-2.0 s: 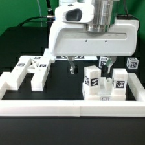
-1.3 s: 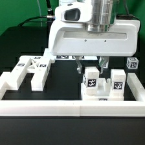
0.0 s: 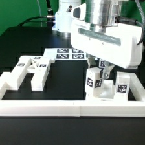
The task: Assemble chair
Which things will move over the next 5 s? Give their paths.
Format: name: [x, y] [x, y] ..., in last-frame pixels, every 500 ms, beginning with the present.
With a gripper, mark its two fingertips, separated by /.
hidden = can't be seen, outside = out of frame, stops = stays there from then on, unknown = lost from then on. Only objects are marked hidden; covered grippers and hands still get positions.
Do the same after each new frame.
gripper: [95, 73]/[103, 76] [92, 71]/[108, 78] [88, 71]/[112, 78] [82, 73]/[109, 77] [81, 74]/[108, 75] [83, 75]/[107, 73] [89, 74]/[101, 74] [89, 74]/[101, 75] [91, 72]/[101, 76] [92, 72]/[101, 76] [82, 72]/[105, 79]

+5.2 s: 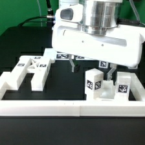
white chair leg: [94, 84] [94, 84] [94, 84] [94, 84] [96, 84] [95, 84] [96, 85] [99, 85] stops
white chair leg: [123, 86] [123, 86] [123, 86] [123, 86] [123, 86] [123, 86] [125, 86] [128, 86] [129, 86] stops
white chair seat: [107, 94] [107, 94] [107, 94] [107, 94] [108, 94] [108, 94] [109, 95] [111, 95] stops
gripper: [79, 73]/[105, 79] [77, 74]/[104, 77] [80, 76]/[106, 76] [85, 77]/[108, 76] [91, 77]/[101, 76] [89, 76]/[102, 78] [91, 77]/[102, 80] [96, 76]/[104, 81] [95, 75]/[108, 83] [87, 75]/[112, 82] [80, 76]/[108, 80]

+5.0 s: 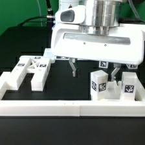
gripper: [80, 76]/[108, 80] [82, 72]/[111, 74] [81, 72]/[110, 73] [80, 68]/[109, 68] [85, 70]/[114, 69] [85, 73]/[111, 70] [86, 77]/[110, 73] [89, 79]/[105, 77] [91, 78]/[103, 77] [91, 77]/[103, 78] [93, 77]/[105, 79]

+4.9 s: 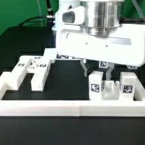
white chair leg: [96, 86] [101, 86] [101, 86] [101, 86] [101, 86] [101, 86] [100, 86] [100, 86] [101, 84] [101, 83] [100, 82]
white chair leg: [127, 87] [130, 86] [130, 87] [130, 87] [130, 87] [130, 87] [129, 87] stops
white chair seat: [111, 95] [114, 95] [114, 95] [114, 95] [114, 95] [114, 95] [112, 95] [112, 95] [114, 93] stops
gripper: [92, 77]/[104, 79] [98, 76]/[106, 80] [93, 74]/[112, 82] [89, 75]/[116, 80] [88, 77]/[116, 78] [88, 79]/[114, 77] [91, 79]/[107, 77] [93, 78]/[105, 78] [95, 75]/[108, 77] [96, 73]/[108, 76] [90, 68]/[117, 72]

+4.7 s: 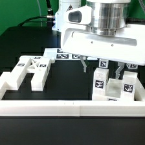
white chair leg: [100, 82] [100, 82] [100, 82] [100, 82] [100, 82] [100, 82] [100, 82] [100, 82] [100, 83] [98, 75] [93, 63]
white chair leg: [129, 86] [129, 86] [129, 86] [129, 86] [129, 86] [129, 86] [129, 86] [129, 86] [128, 85] [127, 77] [123, 64]
white chair seat: [114, 92] [114, 92] [114, 92] [114, 92] [114, 92] [114, 92] [114, 92] [114, 92] [113, 92] [111, 84] [107, 71]
gripper: [94, 73]/[110, 76] [94, 62]/[120, 66] [93, 63]/[120, 67] [93, 63]/[120, 67] [90, 69]/[115, 73] [89, 78]/[113, 82] [88, 86]/[111, 91] [86, 88]/[109, 93] [92, 89]/[104, 91] [92, 85]/[104, 87] [85, 62]/[97, 63]

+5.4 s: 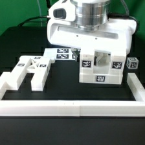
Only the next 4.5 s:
white chair leg: [87, 61] [84, 68] [80, 73] [80, 75] [76, 69] [75, 72] [74, 76] [72, 80] stops
white chair leg: [117, 63] [114, 68] [109, 74] [109, 75] [103, 69] [102, 72] [99, 78] [94, 85] [94, 84] [94, 84]
white chair seat: [101, 68] [98, 70] [94, 73] [93, 73] [90, 64] [89, 67] [88, 69] [89, 71] stops
gripper: [82, 62]/[94, 64] [77, 60]/[90, 62] [75, 61]/[87, 64] [73, 61]/[85, 64] [70, 54]/[81, 57] [71, 56]/[82, 59] [70, 56]/[81, 59] [67, 56]/[81, 60] [63, 56]/[84, 61] [60, 56]/[81, 62]

